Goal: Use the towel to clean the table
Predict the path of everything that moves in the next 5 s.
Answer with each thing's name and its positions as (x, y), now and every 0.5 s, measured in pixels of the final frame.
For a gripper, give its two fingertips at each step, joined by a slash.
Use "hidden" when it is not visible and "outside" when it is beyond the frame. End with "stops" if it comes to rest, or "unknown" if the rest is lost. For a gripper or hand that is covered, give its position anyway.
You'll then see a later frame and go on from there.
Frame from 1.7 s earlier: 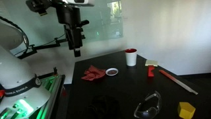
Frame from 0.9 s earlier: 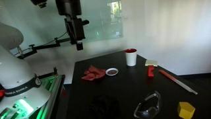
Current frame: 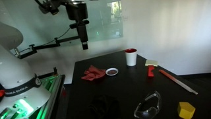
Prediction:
gripper: (86, 49)/(83, 42) (99, 47)/(99, 39) (105, 46)/(104, 37) (104, 51)/(103, 43) (101, 55)/(100, 48) (100, 60)/(98, 54) (102, 61)/(99, 56) (99, 66)/(95, 62) (102, 70)/(96, 66) (100, 76)/(94, 72) (98, 79)/(94, 76)

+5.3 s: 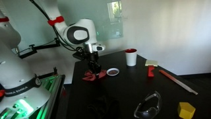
red towel: (94, 75) (97, 75) (99, 80) (100, 84) (97, 82) (94, 78) (91, 75) (98, 84) stops
small white dish: (113, 72) (115, 72) (117, 72) stops
gripper: (98, 78)/(95, 77) (98, 78)/(97, 77) (102, 82)/(101, 82) (102, 88)/(101, 87) (100, 85)/(99, 84) (97, 82)/(96, 81) (94, 77)/(94, 77) (100, 85)/(99, 85) (100, 86)/(99, 86) (97, 78)/(97, 78) (97, 78)/(96, 78)

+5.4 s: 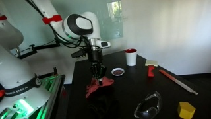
red towel: (99, 85) (96, 85) (94, 85) (93, 80) (94, 80) (97, 86) (97, 87) (97, 82) (97, 79) (98, 74) (98, 74)
gripper: (101, 85)/(100, 85) (100, 88)/(99, 88) (98, 88)/(97, 87) (97, 82)/(96, 82) (98, 82)/(97, 82) (101, 89)/(100, 89) (101, 90)/(100, 90) (101, 84)/(100, 84) (102, 80)/(99, 80) (110, 65)/(103, 64) (112, 56)/(105, 54)

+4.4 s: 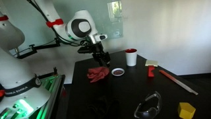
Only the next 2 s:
gripper: (108, 67)/(102, 67) (113, 57)/(106, 55) (103, 47)/(98, 44) (89, 22)/(86, 22) (88, 23)/(85, 23)

